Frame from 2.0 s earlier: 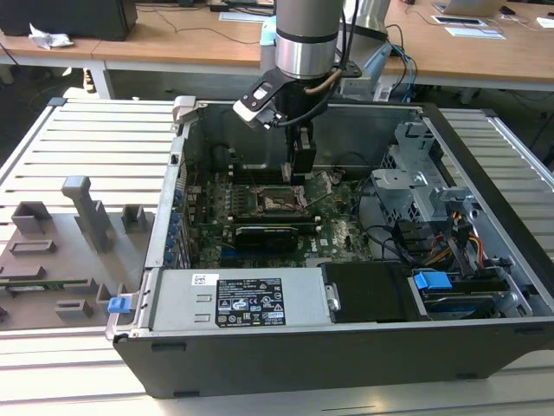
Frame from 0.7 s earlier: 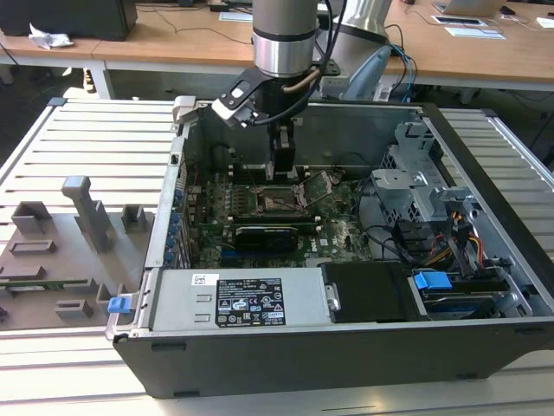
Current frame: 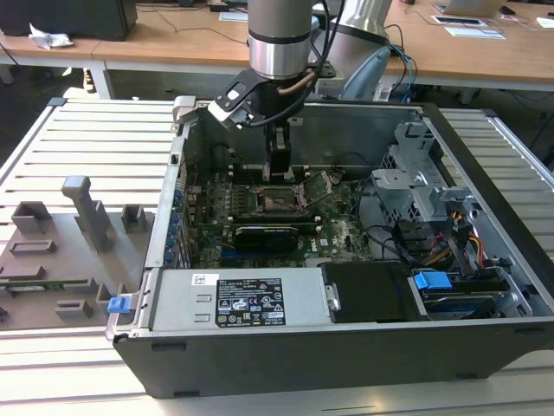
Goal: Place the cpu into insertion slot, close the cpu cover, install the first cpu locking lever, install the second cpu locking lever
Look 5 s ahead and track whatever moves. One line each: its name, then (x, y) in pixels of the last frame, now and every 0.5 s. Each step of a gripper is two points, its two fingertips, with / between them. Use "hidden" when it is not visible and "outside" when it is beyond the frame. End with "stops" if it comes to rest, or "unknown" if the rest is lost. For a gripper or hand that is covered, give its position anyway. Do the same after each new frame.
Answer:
square silver CPU: (277, 172) (277, 175) (277, 177) (279, 180) (280, 184) (280, 189) (280, 193) (280, 196) stops
gripper: (277, 184)/(274, 167) (277, 186)/(274, 168) (276, 188)/(274, 170) (277, 191)/(275, 173) (281, 195)/(279, 177) (281, 201)/(279, 184) (281, 206)/(278, 189) (280, 208)/(278, 191) stops

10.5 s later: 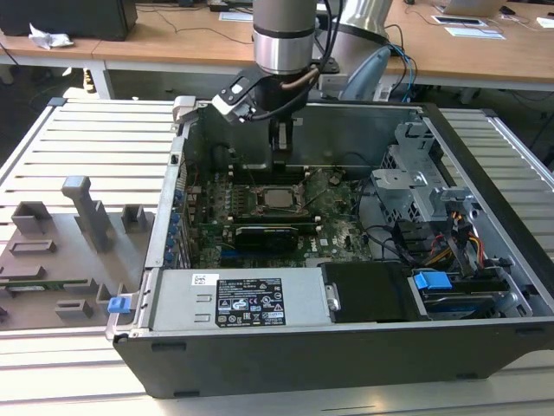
gripper: (279, 173)/(279, 173) (280, 164)/(280, 163) (280, 160)/(280, 160) (280, 160)/(280, 160) (280, 160)/(280, 160) (292, 160)/(292, 160) (312, 159)/(312, 159) (320, 159)/(320, 159) (330, 159)/(330, 159) (334, 159)/(334, 159) (334, 162)/(334, 162)

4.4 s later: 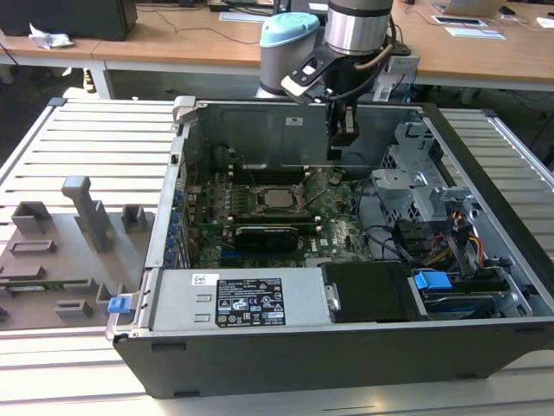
metal CPU cover frame: (316, 189) (316, 189) (316, 189) (316, 189) (316, 189) (316, 189) (315, 188) (313, 187) (310, 186) (305, 185) (299, 184)
gripper: (334, 159)/(334, 159) (334, 161)/(334, 161) (334, 166)/(334, 166) (341, 169)/(341, 169) (341, 173)/(341, 173) (338, 177)/(338, 176) (336, 180)/(336, 180) (332, 182)/(332, 182) (326, 182)/(326, 182) (319, 182)/(319, 182) (314, 182)/(314, 182)

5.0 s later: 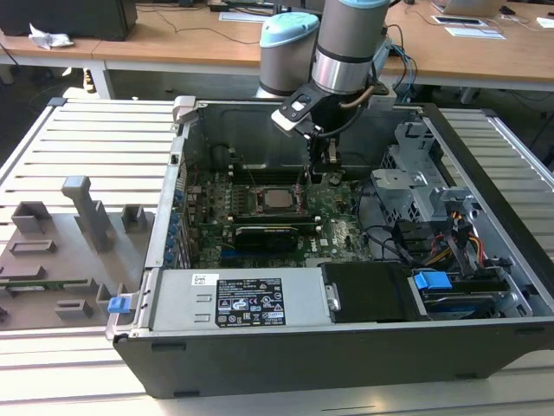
metal CPU cover frame: (299, 184) (290, 191) (280, 198) stops
gripper: (314, 182)/(314, 182) (309, 182)/(309, 182) (305, 182)/(305, 182) (301, 182)/(301, 182) (298, 182)/(298, 182) (294, 182)/(294, 182) (288, 183)/(288, 183) (282, 184)/(282, 184) (277, 189)/(277, 189) (275, 191)/(275, 191) (273, 193)/(273, 192)

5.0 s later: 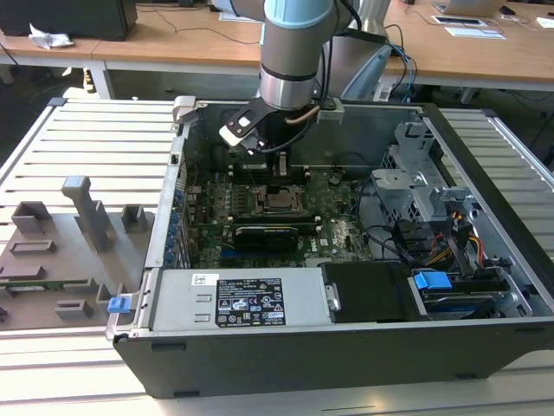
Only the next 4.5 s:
gripper: (273, 193)/(273, 192) (269, 197)/(269, 197) (265, 197)/(265, 197) (259, 198)/(259, 198) (265, 196)/(265, 196) (269, 194)/(269, 193) (271, 194)/(271, 193) (273, 198)/(273, 198) (289, 198)/(289, 198) (291, 195)/(291, 195)

